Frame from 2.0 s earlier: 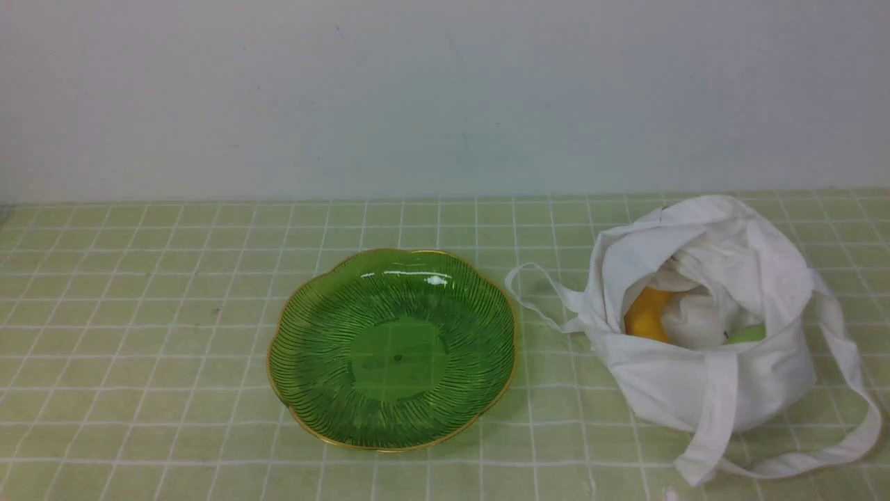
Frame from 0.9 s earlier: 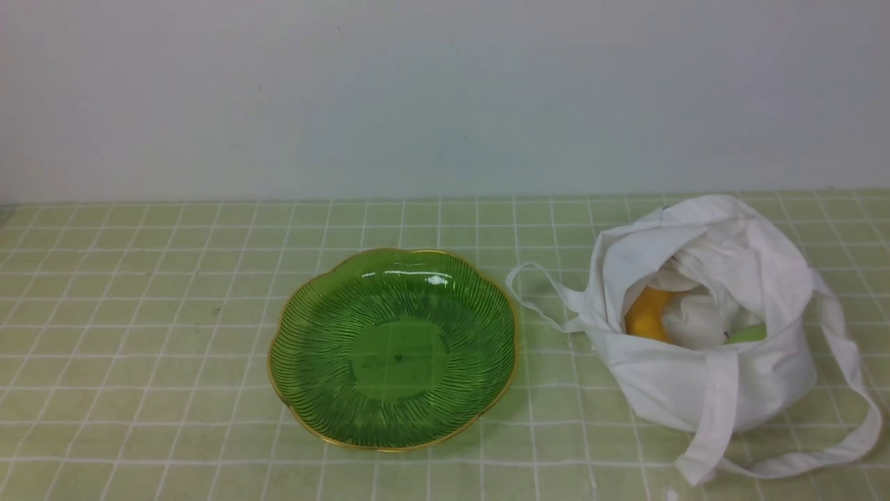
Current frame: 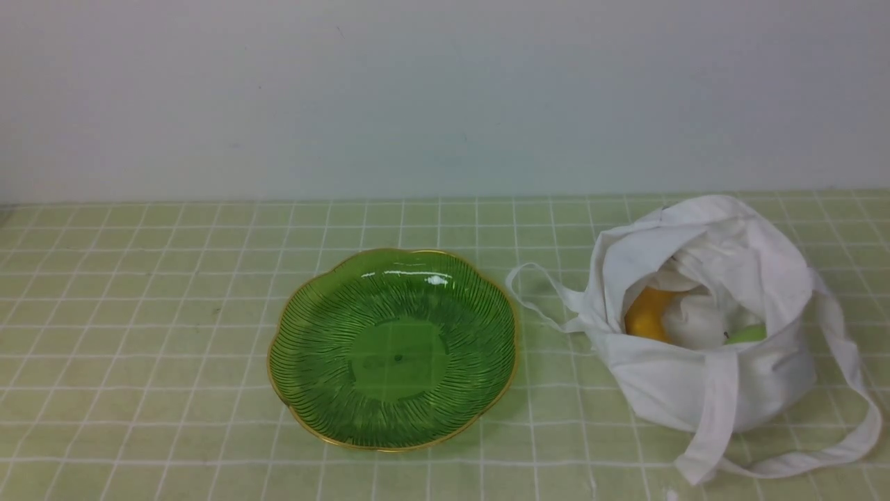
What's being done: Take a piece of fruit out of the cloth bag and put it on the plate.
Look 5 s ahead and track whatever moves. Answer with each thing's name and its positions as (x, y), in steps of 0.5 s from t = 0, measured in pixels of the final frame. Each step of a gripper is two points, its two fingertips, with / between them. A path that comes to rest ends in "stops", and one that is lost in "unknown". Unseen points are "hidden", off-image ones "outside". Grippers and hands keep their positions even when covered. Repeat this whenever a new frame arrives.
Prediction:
green apple: (752, 354) (752, 354) (752, 354) (793, 383) (795, 391) (793, 376) hidden (784, 362) (780, 362) (782, 363) (793, 360)
white cloth bag: (704, 320) (704, 320) (704, 320) (741, 351) (744, 356) (747, 345) (773, 300) (757, 330) (749, 340) (749, 339) (755, 326)
yellow banana: (649, 319) (649, 319) (649, 319) (686, 352) (697, 381) (702, 351) hidden (705, 354) (708, 349) (715, 350) (730, 334)
robot's right gripper: outside (785, 272)/(786, 272) (683, 300)/(696, 300) (696, 382)/(752, 381) (689, 422)/(749, 414) (698, 384)/(739, 378) (712, 292)/(745, 281) (707, 365)/(725, 356) (688, 372)/(718, 361) (683, 373)/(733, 353) (697, 346)/(732, 334)

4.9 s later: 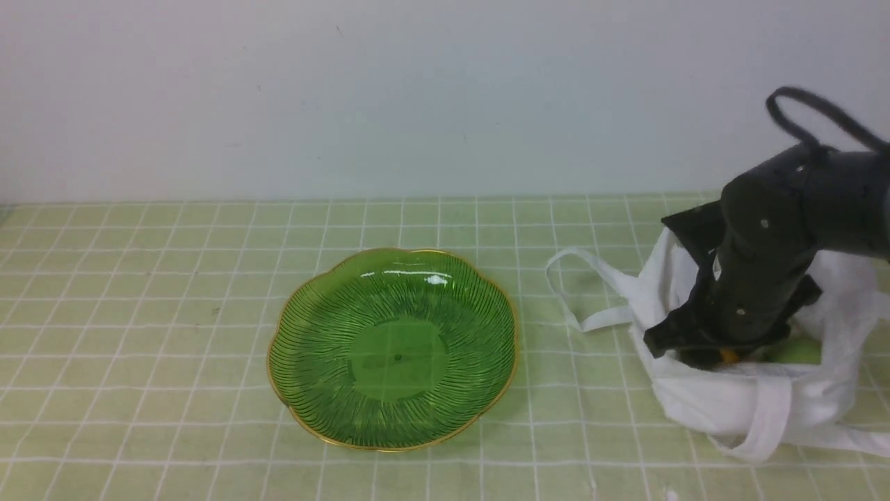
green apple: (788, 366) (809, 334) (777, 373) (755, 385) (750, 384) (746, 406) (748, 412) (757, 406) (772, 402) (754, 385) (673, 290)
white cloth bag: (751, 337) (773, 285) (755, 326) (728, 346) (722, 348) (716, 360) (715, 367) (720, 366) (728, 365) (723, 368) (722, 370)
yellow banana: (725, 347) (750, 284) (721, 323) (676, 342) (665, 343) (666, 358) (666, 367) (668, 367) (673, 365) (665, 365) (659, 360)
robot's right gripper: (693, 366)/(726, 354) (702, 297)/(738, 291) (680, 296)/(716, 293) (659, 359)/(713, 355) (724, 352)/(758, 346) (748, 438)/(748, 438) (737, 389)/(738, 389) (724, 388)/(776, 380) (736, 414)/(812, 391) (710, 399)/(780, 385) (680, 270)/(749, 261)

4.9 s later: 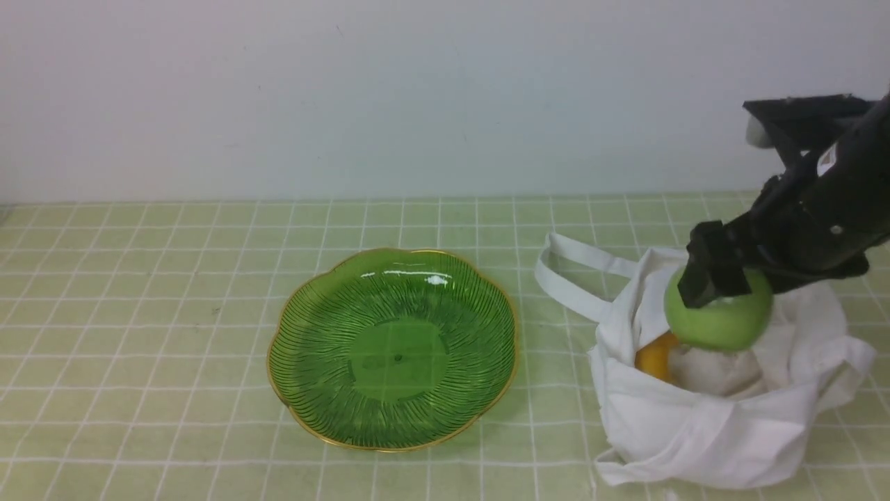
green apple: (718, 303) (496, 238) (440, 303) (389, 346) (347, 318) (344, 309) stops
robot's right gripper: (694, 295)/(764, 284) (483, 229)/(537, 214) (387, 330)/(438, 310) (385, 303)/(441, 276) (659, 104)/(661, 103) outside outside outside outside outside outside

